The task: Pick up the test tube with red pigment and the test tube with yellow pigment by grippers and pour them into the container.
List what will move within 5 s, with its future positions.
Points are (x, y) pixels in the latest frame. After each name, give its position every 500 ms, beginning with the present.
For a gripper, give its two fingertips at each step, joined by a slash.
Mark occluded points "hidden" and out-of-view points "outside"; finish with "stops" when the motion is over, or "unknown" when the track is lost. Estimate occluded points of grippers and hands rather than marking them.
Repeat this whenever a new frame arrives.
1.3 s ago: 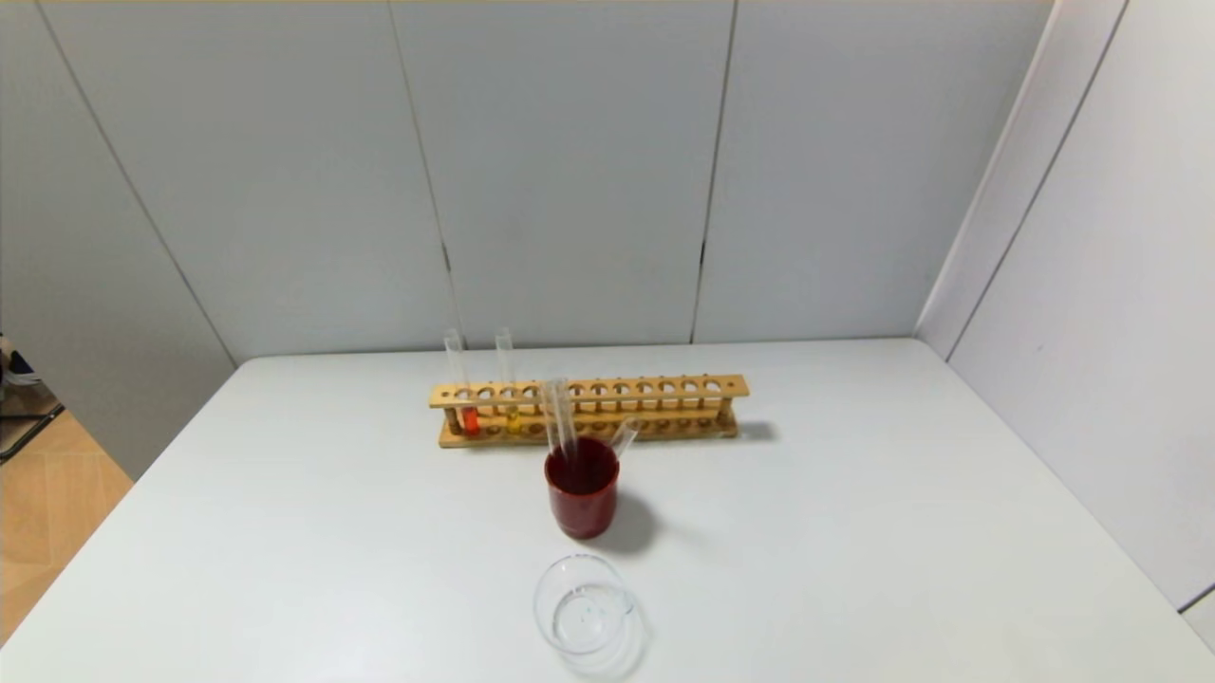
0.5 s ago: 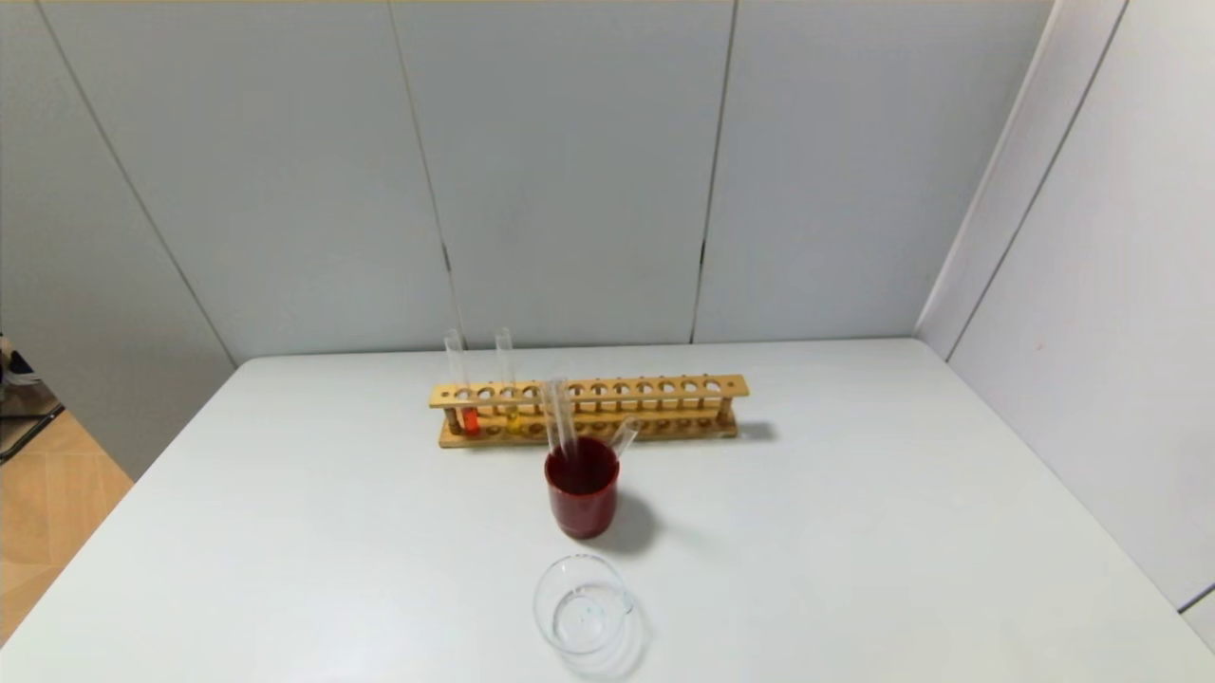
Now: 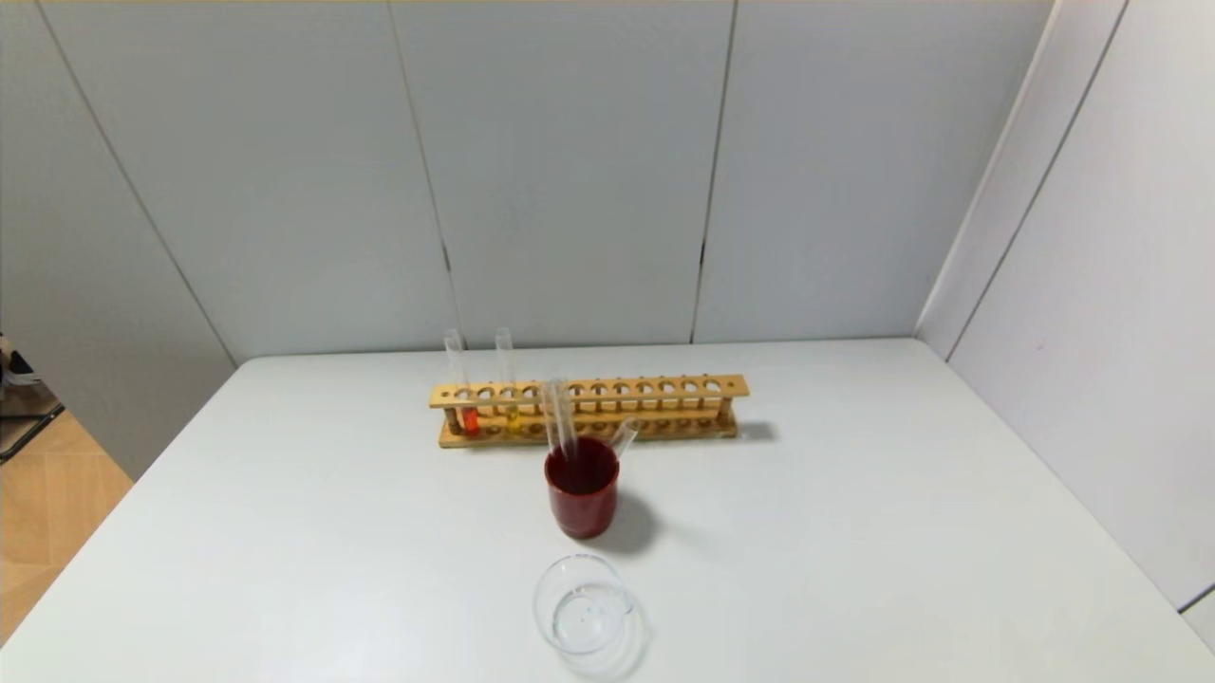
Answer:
robot's left gripper: outside outside outside outside/(62, 222) (188, 280)/(288, 290) (292, 343)/(370, 362) (328, 373)/(406, 386) (374, 393)/(451, 406) (385, 384)/(461, 393) (409, 376)/(482, 381) (427, 370)/(498, 376)

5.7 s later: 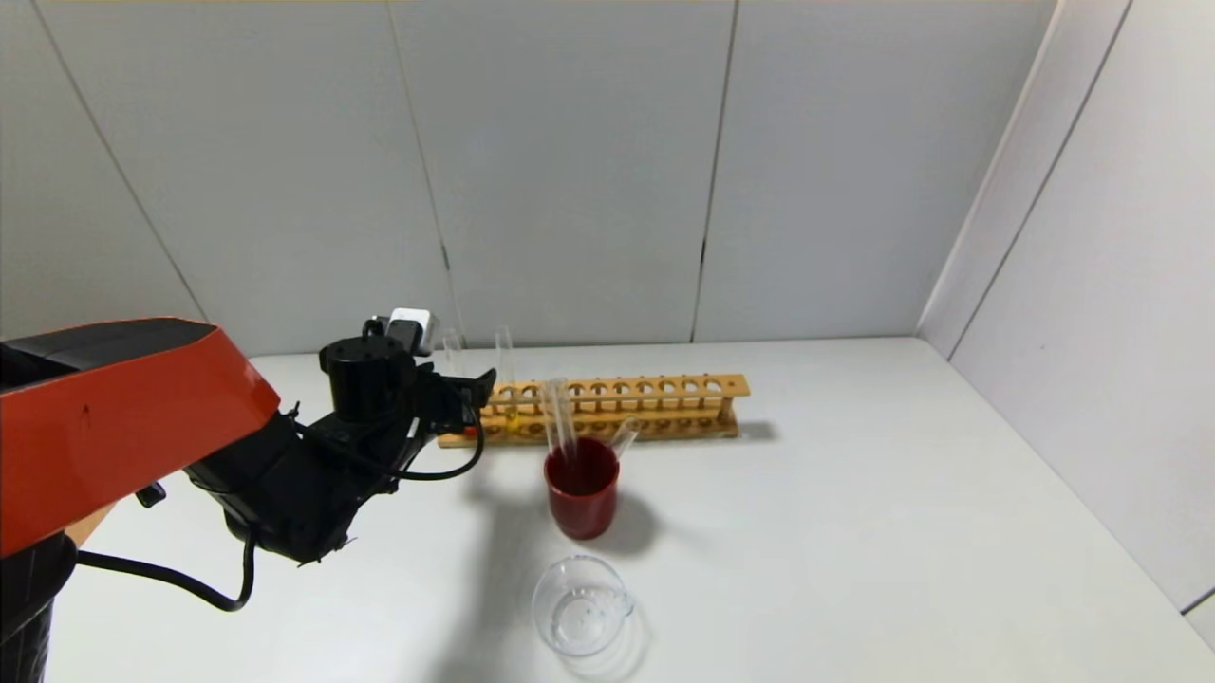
test tube with red pigment: (461, 383) (459, 383) (444, 384) (345, 390) (245, 396) (191, 428) (228, 512) (295, 558) (370, 543) hidden hidden
robot's left gripper: (438, 371)/(493, 376) (459, 374)/(469, 375) (454, 364)/(465, 365) (406, 257)/(419, 258) (306, 238)/(325, 242) (140, 441)/(160, 452) (172, 553)/(186, 569) (303, 535)/(317, 549) (396, 515)/(407, 529) (453, 543)/(461, 562) (471, 559)/(477, 577)

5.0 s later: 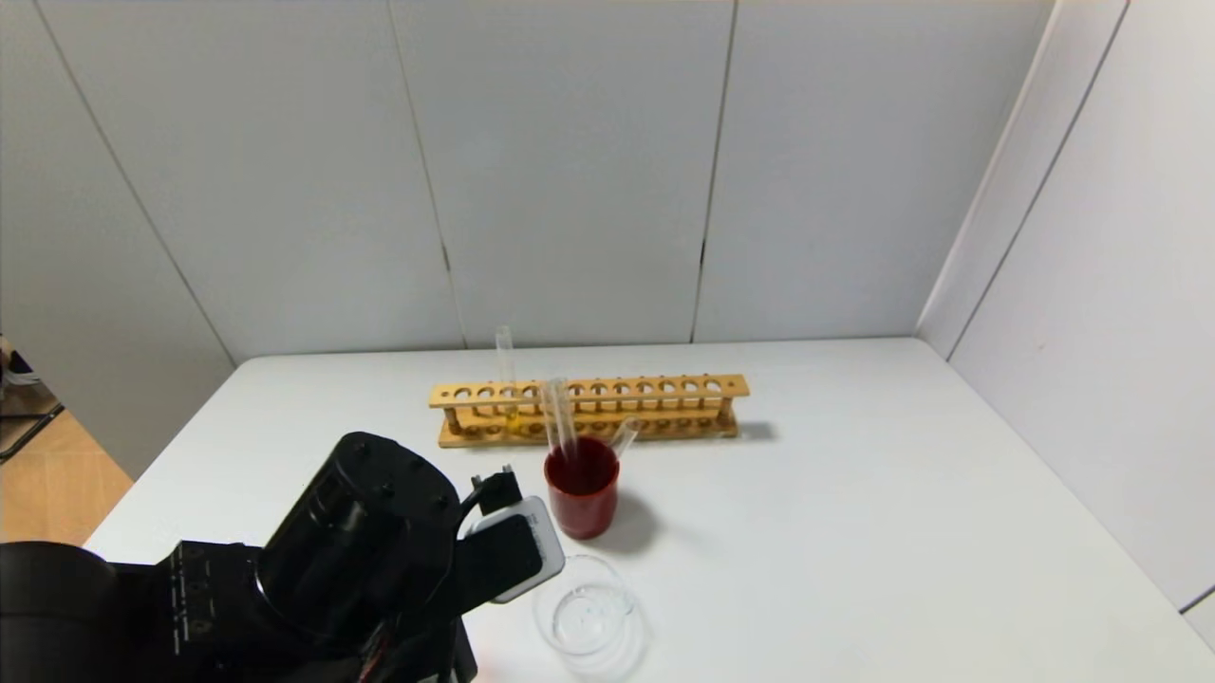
test tube with red pigment: hidden hidden hidden hidden (471, 550) (475, 549) (482, 547) (489, 545) (492, 542) (493, 539) hidden
robot's left gripper: (471, 559)/(477, 577) (483, 553)/(487, 570) (490, 534)/(492, 551) (499, 531)/(499, 548) (493, 539)/(492, 556) (497, 549)/(495, 567) (519, 542)/(515, 559) (515, 547)/(511, 564) (509, 555)/(504, 571) (512, 547)/(507, 563) (512, 543)/(506, 558)

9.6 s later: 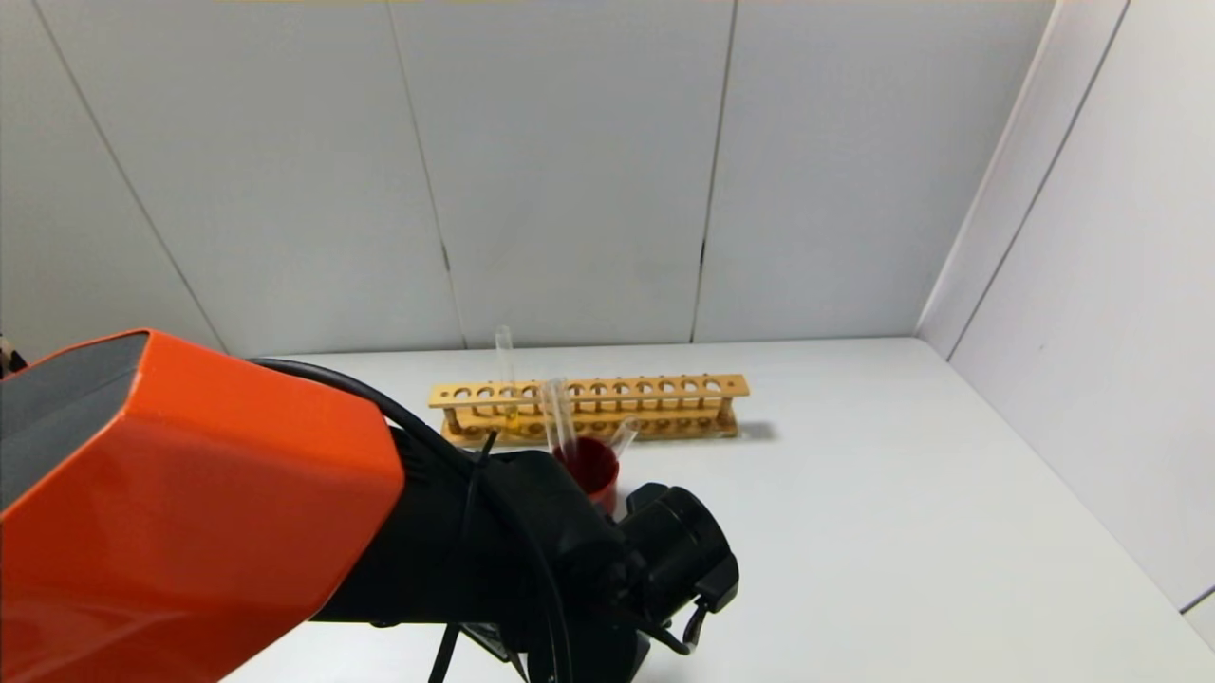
robot's left gripper: (518, 538)/(508, 551) (516, 539)/(505, 553) (517, 538)/(506, 551) (509, 530)/(498, 544) (510, 525)/(498, 539) (503, 521)/(490, 534) (506, 518)/(493, 531) (515, 513)/(503, 527) (493, 541)/(486, 560) (468, 561)/(469, 583) (489, 548)/(499, 566)

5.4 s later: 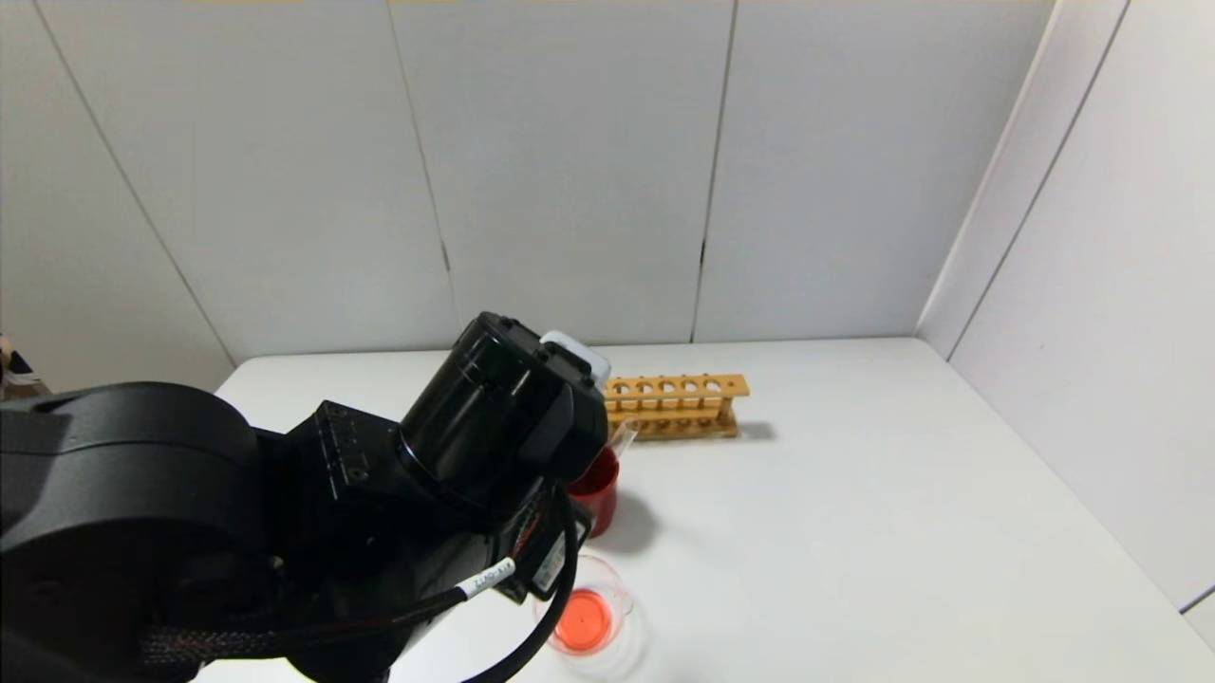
test tube with red pigment: hidden hidden (579, 395) hidden hidden hidden hidden hidden (583, 434) stops
robot's left gripper: (533, 481)/(548, 492) (583, 402)/(599, 407) (579, 384)/(594, 388) (583, 385)/(598, 389) (579, 406)/(592, 410) (576, 416)/(590, 420) (571, 423)/(585, 427) (554, 421)/(607, 438) (533, 402)/(625, 429) (494, 348)/(594, 374) (402, 355)/(509, 375)

